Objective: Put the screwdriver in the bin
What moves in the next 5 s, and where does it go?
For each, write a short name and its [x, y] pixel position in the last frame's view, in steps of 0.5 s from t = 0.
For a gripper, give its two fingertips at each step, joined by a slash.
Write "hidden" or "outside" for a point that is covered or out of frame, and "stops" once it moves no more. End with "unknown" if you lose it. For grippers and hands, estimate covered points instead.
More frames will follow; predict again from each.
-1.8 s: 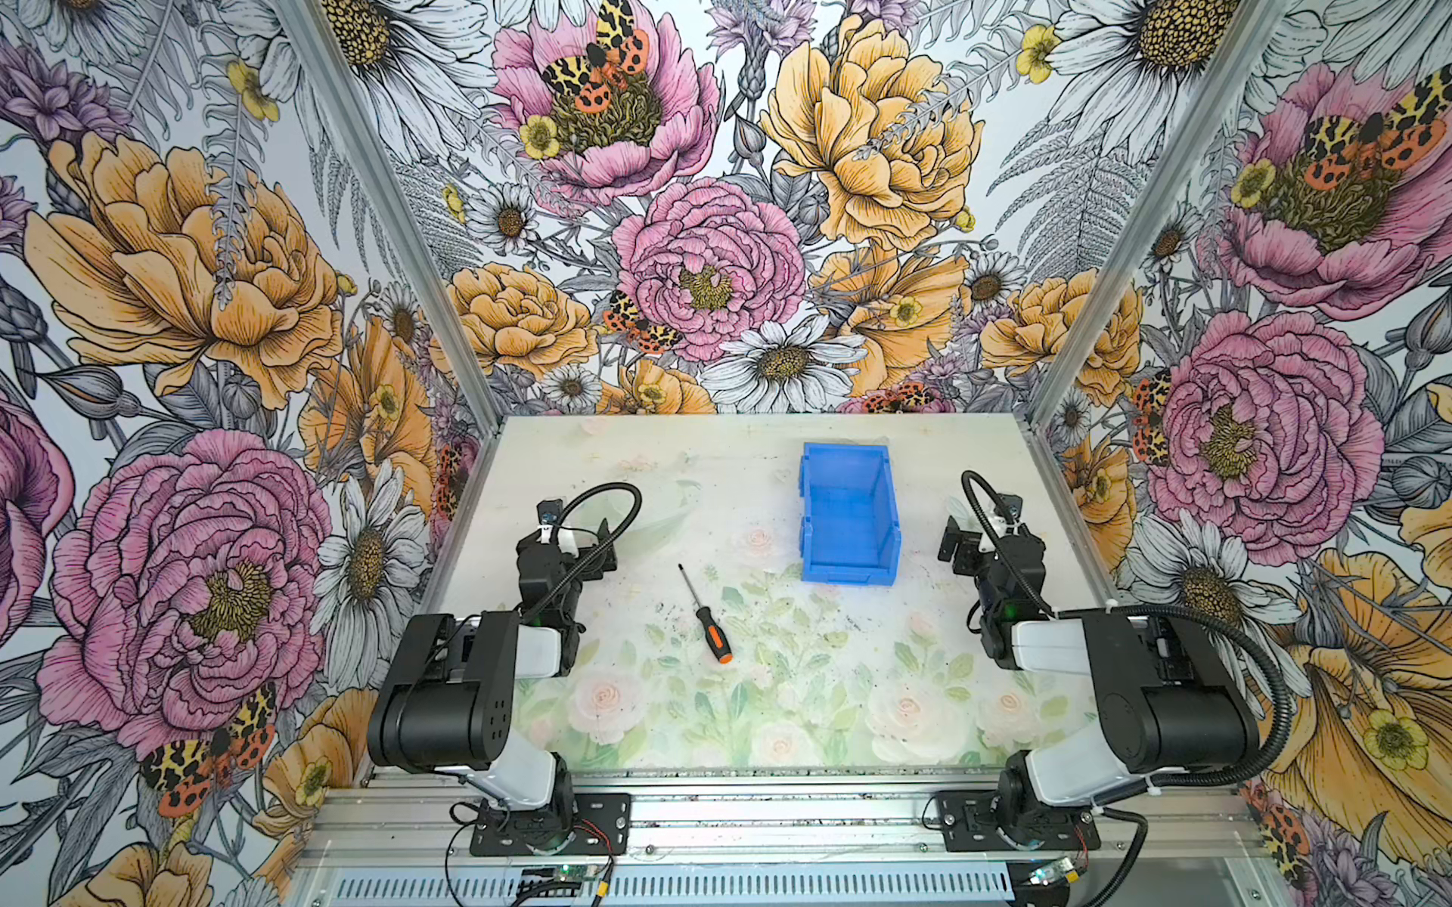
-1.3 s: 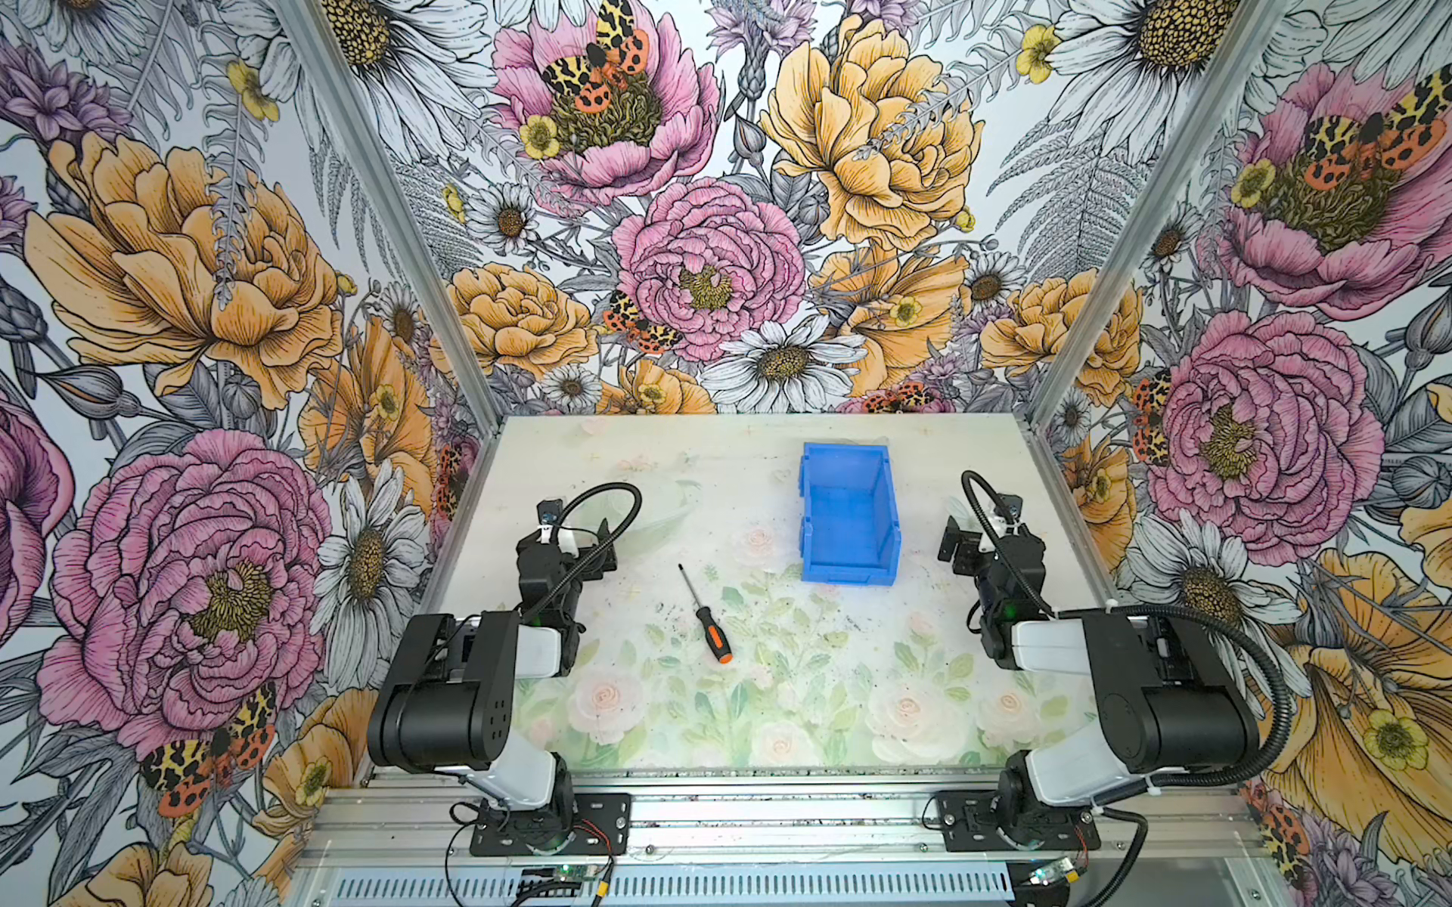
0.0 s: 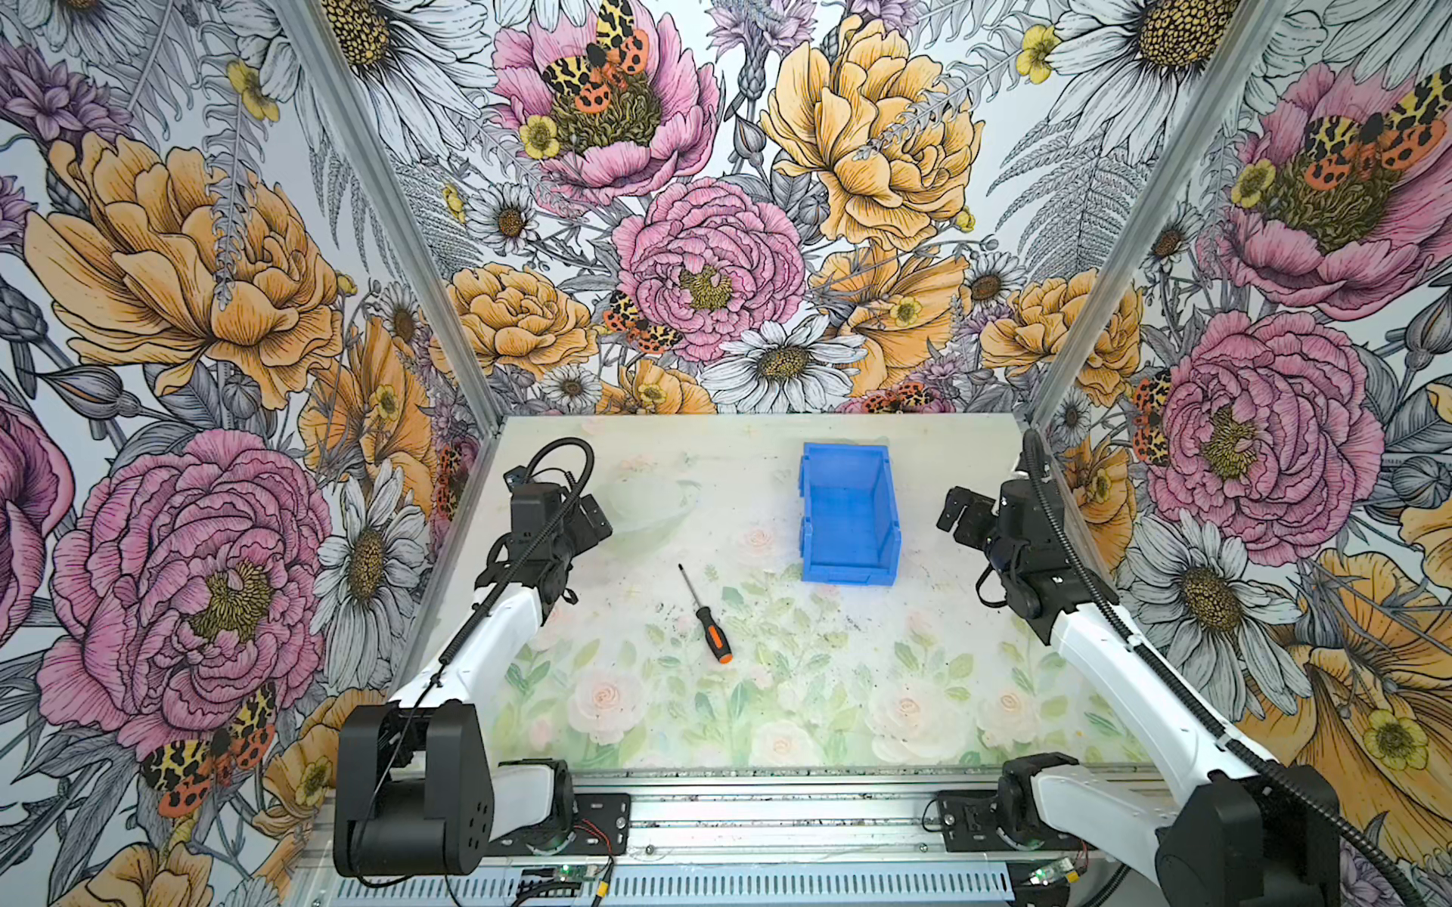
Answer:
black and orange screwdriver: [708, 621] [708, 621] [708, 621] [708, 621] [710, 621] [715, 619] [720, 606] [760, 531] [808, 499] [842, 502] [844, 515]
left gripper: [544, 540]/[597, 528] [622, 578]/[669, 562] [678, 608]/[724, 592] [699, 639]/[737, 623] [704, 641]/[734, 631] [710, 639]/[731, 632] [716, 626]/[736, 620] [757, 551]/[777, 545] [803, 517]/[823, 513] [838, 520]/[858, 515] [839, 533]/[860, 528]
right gripper: [946, 522]/[996, 537] [905, 519]/[955, 524] [867, 546]/[917, 535] [874, 558]/[923, 546] [877, 565]/[927, 556] [883, 564]/[933, 558] [889, 561]/[938, 555] [901, 552]/[950, 551] [916, 544]/[966, 549] [926, 545]/[976, 551] [928, 546]/[978, 553]

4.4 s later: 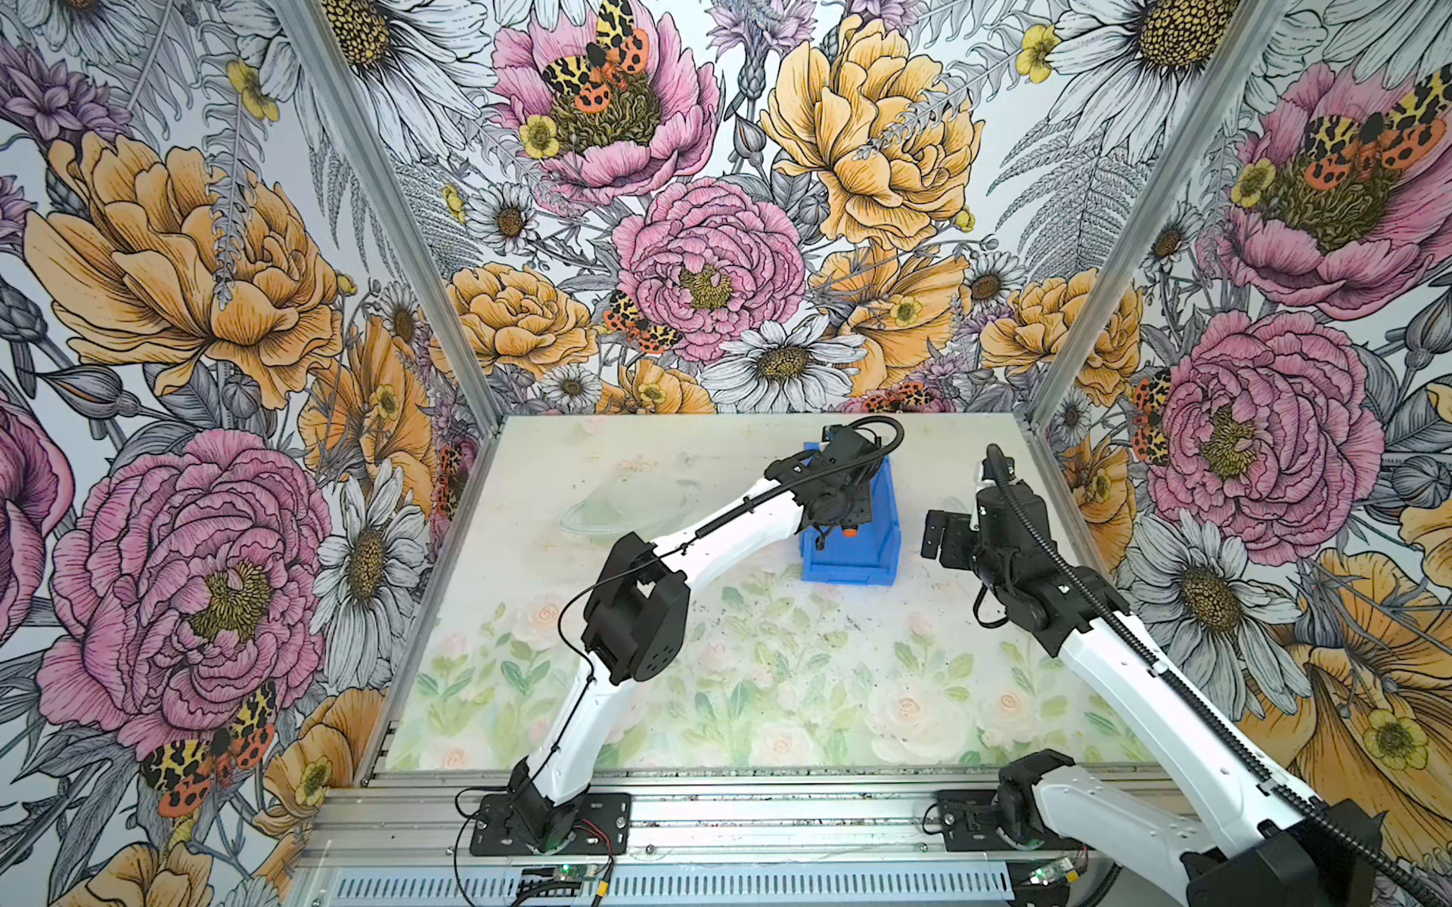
black and orange screwdriver: [842, 499] [844, 512] [842, 524] [837, 531] stops
left gripper: [837, 517]/[858, 512] [839, 531]/[860, 526] [838, 542]/[858, 537] [831, 549]/[852, 546] [827, 551]/[850, 549] [823, 546]/[855, 546] [821, 527]/[861, 529] [751, 547]/[791, 552] [645, 577]/[692, 579] [533, 612]/[592, 612] [526, 624]/[588, 621]
right gripper: [926, 544]/[976, 551] [928, 546]/[978, 553] [928, 546]/[978, 553] [929, 548]/[979, 555] [930, 549]/[980, 556] [933, 549]/[983, 556] [939, 551]/[988, 559] [945, 549]/[995, 560] [962, 557]/[1012, 570] [948, 583]/[1001, 587] [953, 599]/[1005, 601]

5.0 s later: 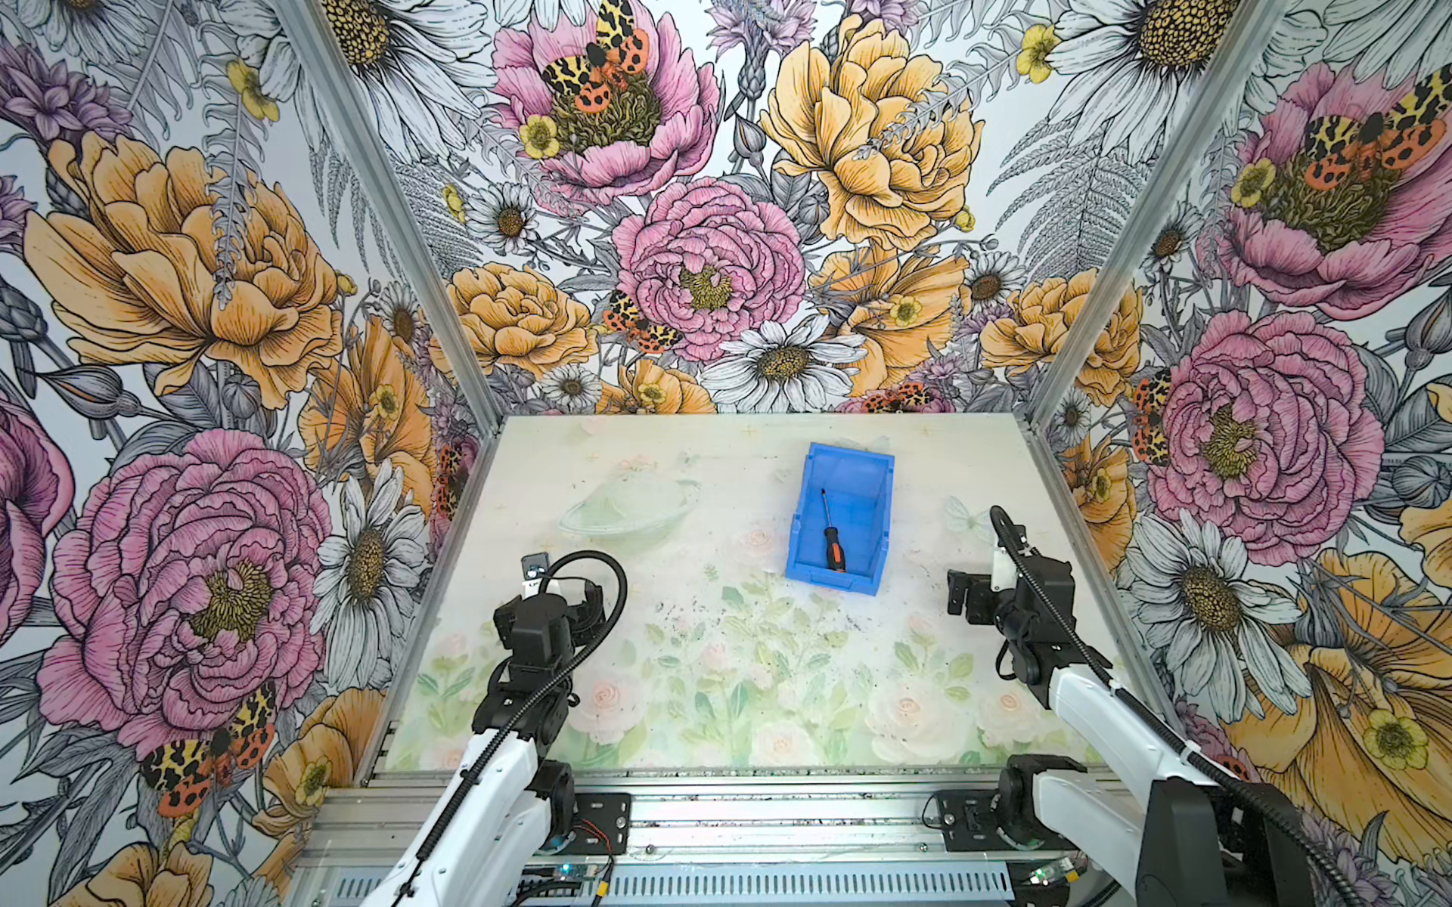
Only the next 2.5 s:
left gripper: [526, 624]/[588, 621] [533, 587]/[594, 585] [538, 572]/[598, 570] [543, 556]/[602, 556] stops
right gripper: [953, 599]/[1005, 601] [948, 574]/[1003, 578] [945, 564]/[1000, 568] [942, 554]/[997, 557] stops

